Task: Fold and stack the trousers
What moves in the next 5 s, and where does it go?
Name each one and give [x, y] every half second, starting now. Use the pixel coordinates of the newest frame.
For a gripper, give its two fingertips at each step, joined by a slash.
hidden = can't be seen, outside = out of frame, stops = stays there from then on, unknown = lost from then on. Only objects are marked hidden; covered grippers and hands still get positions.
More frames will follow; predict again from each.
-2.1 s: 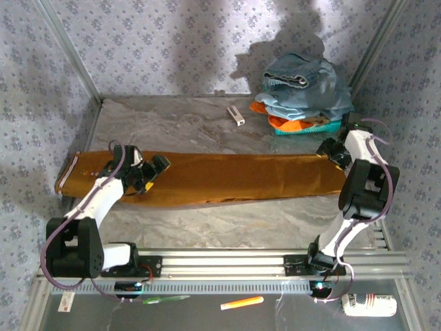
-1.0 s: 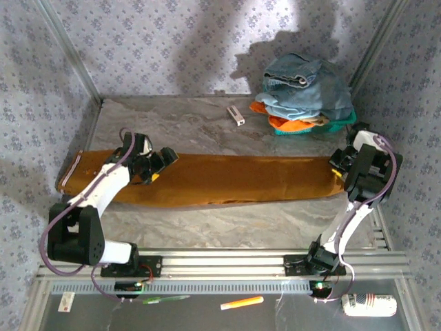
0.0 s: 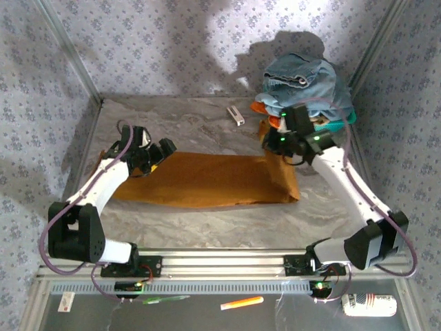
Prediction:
brown trousers: [202, 177] [189, 179] [189, 179] [188, 179] [187, 179] [187, 179] [187, 179] [187, 179] [187, 179] [209, 177] [242, 173]
robot's left gripper: [158, 164]/[173, 150] [157, 172]/[173, 157] [157, 176]/[173, 161] [181, 167]/[193, 161] [214, 176]/[214, 176] [212, 184]/[213, 184] [201, 175]/[211, 173] [160, 169]/[172, 163] [156, 172]/[168, 166] [152, 176]/[166, 167] [144, 181]/[156, 172]
robot's right gripper: [266, 143]/[266, 143] [220, 159]/[220, 160] [190, 165]/[203, 168] [254, 160]/[264, 164] [275, 182]/[279, 184] [278, 179]/[286, 184] [276, 186]/[286, 189] [276, 187]/[287, 191] [279, 192]/[280, 192] [297, 182]/[297, 182] [337, 148]/[338, 148]

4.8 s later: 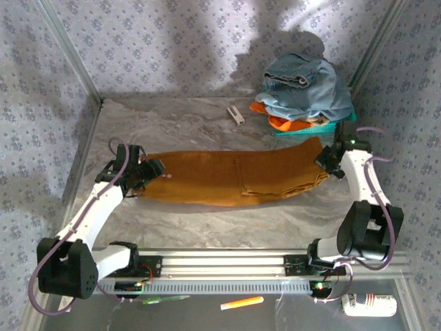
brown trousers: [231, 176] [249, 170] [230, 173] [216, 176] [211, 176] [210, 175] [210, 175] [211, 177] [212, 182] stops
robot's left gripper: [145, 178]/[159, 168] [150, 188]/[156, 184] [159, 188]/[161, 187] [166, 184]/[167, 183] [166, 183]/[168, 182] [147, 187]/[154, 181] [159, 156]/[167, 152] [180, 174]/[184, 172] [178, 185]/[181, 183] [169, 185]/[177, 181] [173, 189]/[180, 186]
robot's right gripper: [325, 167]/[325, 168] [319, 141]/[319, 141] [240, 139]/[240, 139] [194, 152]/[194, 152] [177, 172]/[177, 172] [166, 177]/[176, 178] [236, 142]/[236, 142] [240, 175]/[240, 175] [243, 197]/[244, 197] [250, 195]/[251, 195] [259, 208]/[259, 209]

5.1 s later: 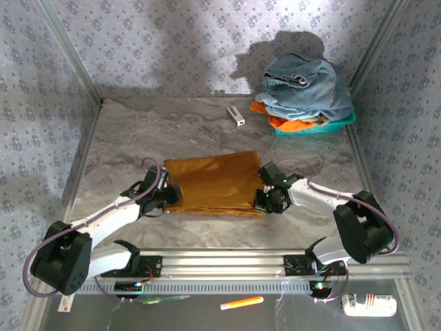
brown trousers: [214, 184] [213, 184] [212, 183] [211, 182] [208, 183] [200, 182] [167, 172] [161, 170] [154, 162] [143, 137] [139, 133]
robot's left gripper: [172, 196]/[178, 193] [166, 198]/[174, 194] [169, 172]/[180, 167] [164, 171]/[177, 163] [188, 193]/[207, 193] [175, 191]/[191, 187] [136, 175]/[153, 166] [150, 191]/[165, 185] [150, 183]/[158, 177] [139, 155]/[146, 147] [124, 141]/[134, 130]
robot's right gripper: [258, 209]/[258, 209] [259, 206]/[259, 206] [248, 161]/[248, 162] [248, 164]/[253, 165] [249, 196]/[260, 196] [236, 198]/[246, 198] [205, 167]/[218, 168] [233, 177]/[246, 178] [238, 172]/[251, 173] [255, 161]/[267, 165] [263, 161]/[276, 165]

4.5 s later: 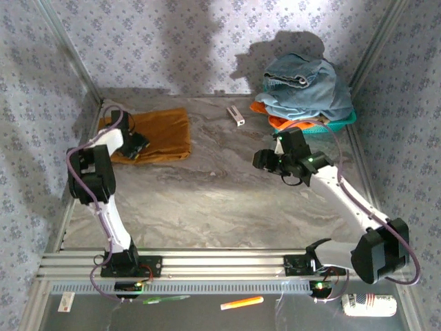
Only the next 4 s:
brown trousers: [143, 137] [139, 133] [134, 129] [130, 123] [125, 114] stops
robot's left gripper: [139, 154]/[146, 146] [123, 141]/[134, 130] [146, 145]/[162, 133] [151, 150]/[158, 145] [151, 139]/[159, 134] [118, 127]/[144, 117] [109, 175]/[134, 166] [122, 167]/[145, 163] [124, 158]/[147, 155]
robot's right gripper: [255, 161]/[268, 165] [263, 161]/[276, 165] [264, 162]/[277, 166] [264, 166]/[277, 170] [263, 167]/[275, 171] [255, 141]/[277, 144] [260, 138]/[287, 131] [289, 165]/[313, 160] [289, 163]/[312, 161]

